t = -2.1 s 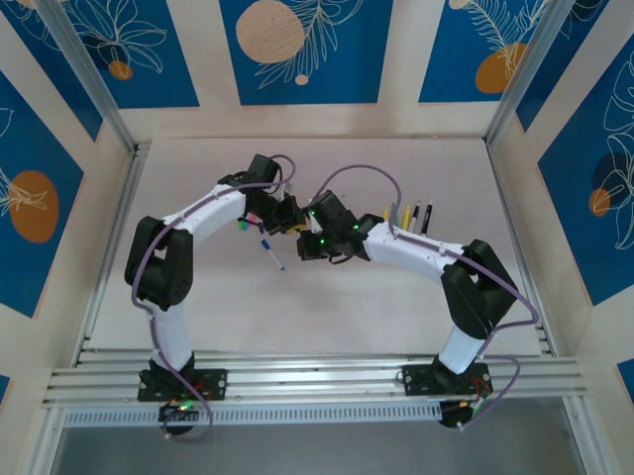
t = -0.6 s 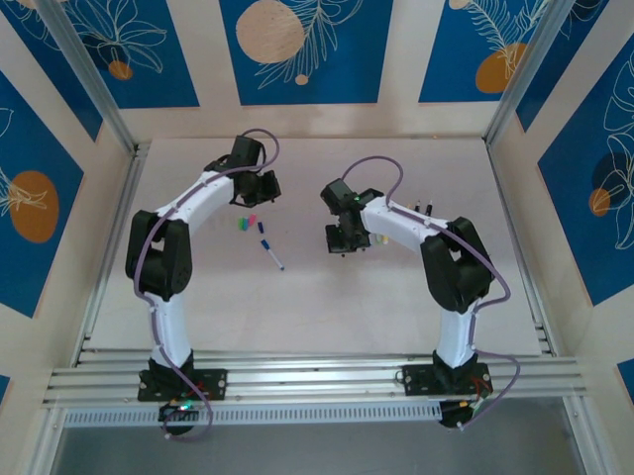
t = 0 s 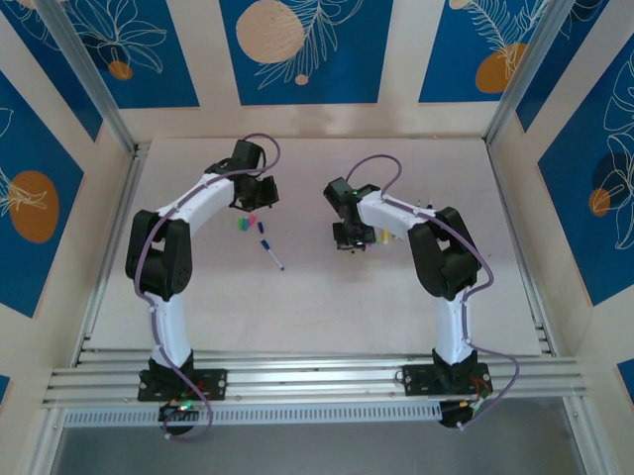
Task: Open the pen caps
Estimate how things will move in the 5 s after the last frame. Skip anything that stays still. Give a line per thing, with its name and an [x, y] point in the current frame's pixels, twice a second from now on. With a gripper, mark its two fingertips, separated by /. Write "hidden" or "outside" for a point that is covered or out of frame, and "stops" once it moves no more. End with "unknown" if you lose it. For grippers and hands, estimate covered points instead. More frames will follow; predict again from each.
black marker cap: [269, 203] [267, 208] [269, 219] [267, 226] [268, 227] [268, 229] [268, 229] [268, 229] [268, 229] hidden hidden
robot's left gripper: [272, 200]/[274, 199] [271, 203]/[273, 203] [271, 215]/[273, 215] [269, 224]/[273, 224] [267, 223]/[272, 222] [257, 190]/[266, 188] [228, 214]/[239, 211] [224, 245]/[236, 239] [230, 242]/[238, 234] stops
robot's right gripper: [350, 246]/[354, 246] [353, 243]/[359, 242] [350, 240]/[356, 240] [345, 239]/[354, 238] [343, 240]/[352, 239] [325, 248]/[336, 246] [299, 256]/[310, 253] [285, 252]/[298, 248] [273, 255]/[283, 251] [273, 263]/[281, 260] [279, 259]/[279, 259]

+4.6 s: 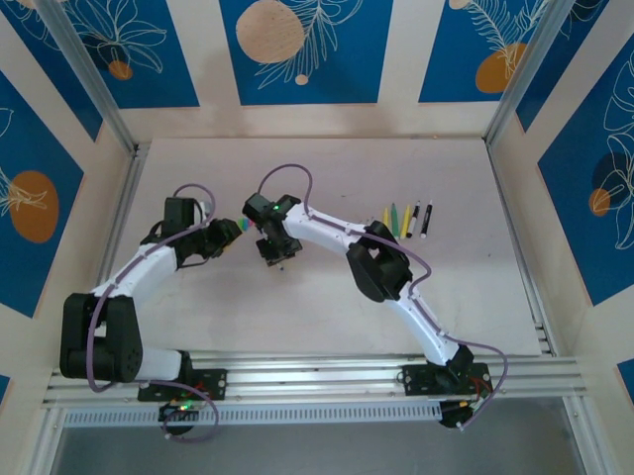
white marker with blue end: [272, 254] [277, 256] [280, 248] [280, 242] [278, 241] [276, 240] [275, 239] [275, 239] [286, 243] [298, 305] [320, 265]
blue marker cap: hidden hidden [275, 229] [275, 229] [273, 228] hidden hidden hidden hidden [269, 187] [276, 209]
robot's left gripper: [234, 239]/[240, 232] [231, 242]/[239, 236] [254, 235]/[264, 228] [264, 229]/[274, 222] [268, 226]/[277, 220] [272, 226]/[277, 223] [274, 224]/[276, 222] [275, 224]/[277, 223] [285, 227]/[287, 225] [273, 186]/[274, 184] [277, 199]/[279, 199]
robot's right gripper: [275, 262]/[281, 259] [280, 259]/[280, 259] [284, 254]/[284, 254] [285, 249]/[286, 249] [282, 249]/[282, 249] [278, 248]/[279, 248] [275, 246]/[278, 245] [273, 251]/[277, 250] [288, 253]/[288, 253] [300, 310]/[301, 310] [323, 262]/[324, 262]

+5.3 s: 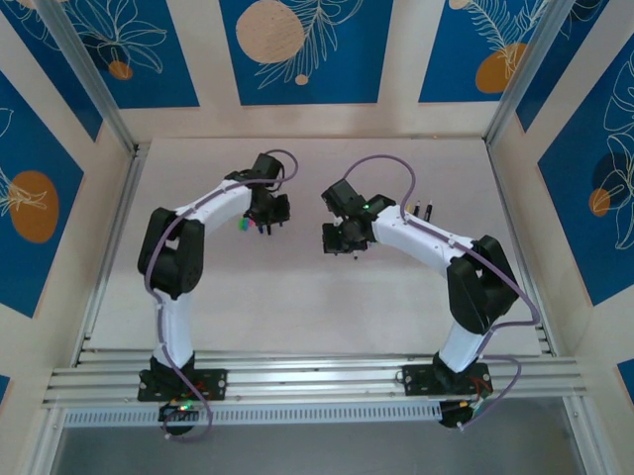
white marker with blue end: [334, 240] [334, 240] [334, 241] [339, 242] [341, 242] [346, 245] stops
robot's left gripper: [281, 219]/[284, 219] [276, 230]/[279, 229] [276, 225]/[281, 225] [274, 222]/[280, 222] [271, 204]/[279, 203] [271, 206]/[278, 205] [268, 203]/[276, 202] [239, 181]/[274, 178] [213, 217]/[249, 220] [169, 247]/[206, 242] [181, 230]/[216, 229]
robot's right gripper: [332, 247]/[333, 247] [333, 247]/[334, 247] [333, 249]/[334, 249] [339, 248]/[339, 248] [342, 248]/[343, 248] [342, 249]/[350, 247] [343, 234]/[351, 233] [334, 225]/[368, 219] [342, 246]/[375, 235] [355, 239]/[389, 229] [386, 231]/[422, 227]

